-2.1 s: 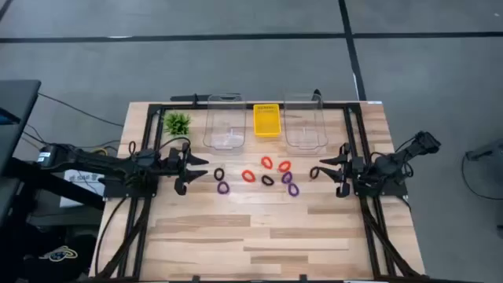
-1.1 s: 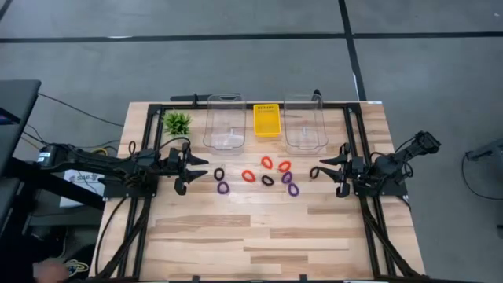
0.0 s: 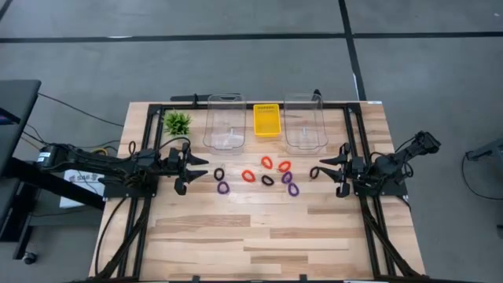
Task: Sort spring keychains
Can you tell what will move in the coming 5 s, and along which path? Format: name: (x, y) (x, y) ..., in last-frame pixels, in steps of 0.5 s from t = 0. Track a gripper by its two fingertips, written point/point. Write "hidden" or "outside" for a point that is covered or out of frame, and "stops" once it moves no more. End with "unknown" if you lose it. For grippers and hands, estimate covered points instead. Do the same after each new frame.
robot's left gripper: (209, 163)/(208, 171) (209, 163)/(208, 171) (209, 164)/(208, 172) (208, 188)/(203, 195) (210, 193)/(206, 201) (224, 185)/(220, 193) (234, 191)/(230, 199) (234, 193)/(231, 201) (234, 194)/(231, 202) (234, 194)/(231, 202) (230, 200)/(228, 208)
robot's right gripper: (318, 168)/(319, 162) (318, 169)/(319, 162) (318, 167)/(319, 161) (319, 167)/(319, 162) (319, 167)/(318, 162) (301, 176)/(301, 171) (273, 193)/(273, 187) (273, 193)/(273, 187) (280, 188)/(281, 182) (269, 186)/(270, 180) (265, 187)/(266, 181)

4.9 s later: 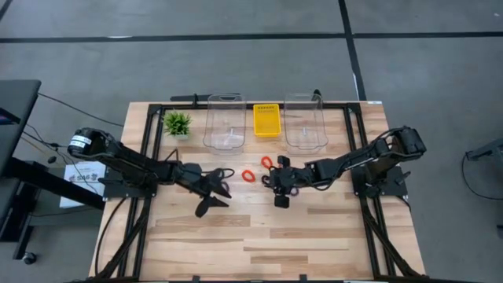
black spring keychain: (267, 180) (267, 180) (267, 180) (267, 180) (267, 180) (267, 180) (267, 180) hidden hidden hidden (266, 197)
robot's left gripper: (231, 199)/(228, 206) (231, 199)/(228, 206) (233, 188)/(232, 197) stops
robot's right gripper: (265, 187)/(266, 181) (264, 184)/(265, 179) (266, 186)/(267, 181) (267, 186)/(268, 181) (269, 186)/(270, 181) (268, 186)/(269, 181) (266, 186)/(267, 181) (265, 187)/(265, 183) (265, 187)/(265, 187) stops

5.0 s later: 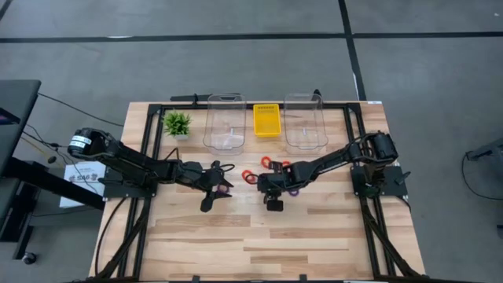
black spring keychain: (266, 197) (261, 183) (254, 134) (257, 114) (256, 117) (256, 117) (266, 128) hidden (267, 128) stops
robot's right gripper: (266, 190)/(266, 188) (264, 172)/(264, 171) (260, 129)/(261, 128) (261, 116)/(262, 115) (260, 117)/(261, 116) (259, 117)/(261, 114) (259, 116)/(262, 112) (259, 129)/(261, 124) (281, 167)/(282, 161) (289, 184)/(290, 178) (316, 182)/(319, 177)

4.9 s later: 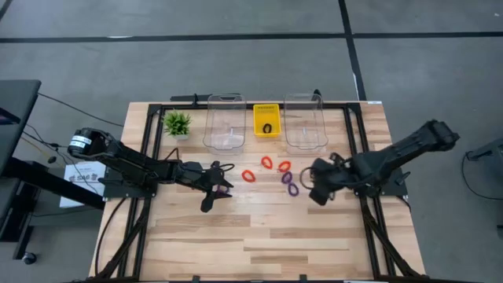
robot's right gripper: (313, 182)/(316, 176) (319, 185)/(322, 180) (315, 183)/(317, 177) (314, 174)/(316, 168) (316, 175)/(318, 170) (315, 176)/(316, 171) (314, 179)/(315, 173) (313, 180)/(315, 175) (311, 181)/(313, 175) (312, 179)/(312, 179) (299, 180)/(299, 180)

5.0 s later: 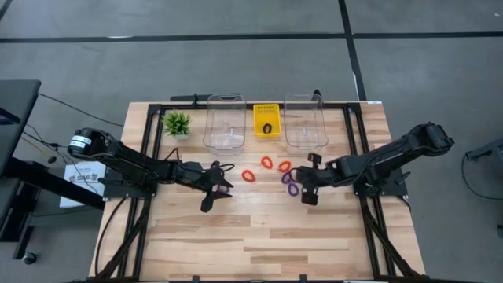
black spring keychain: hidden hidden (271, 135) (264, 120) (264, 121) (261, 127) (255, 139) (252, 145) hidden hidden hidden
robot's right gripper: (298, 179)/(298, 179) (281, 167)/(281, 167) (268, 127)/(268, 127) (261, 118)/(261, 118) (260, 118)/(260, 118) (261, 116)/(263, 114) (260, 119)/(262, 116) (256, 151)/(257, 147) (258, 150)/(259, 147) (252, 157)/(252, 154) (253, 156)/(254, 153)

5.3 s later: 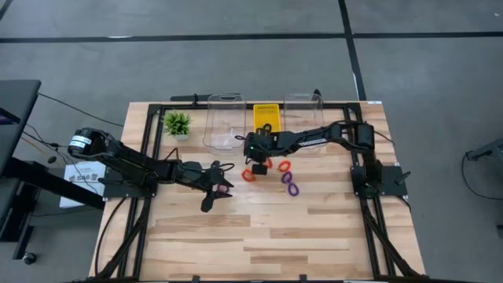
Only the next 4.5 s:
robot's right gripper: (253, 155)/(253, 152) (253, 157)/(253, 152) (253, 158)/(254, 148) (253, 158)/(254, 150) (256, 157)/(257, 151) (257, 156)/(258, 152) (257, 155)/(257, 154) (258, 155)/(258, 155) (260, 157)/(260, 157) (261, 145)/(261, 145)

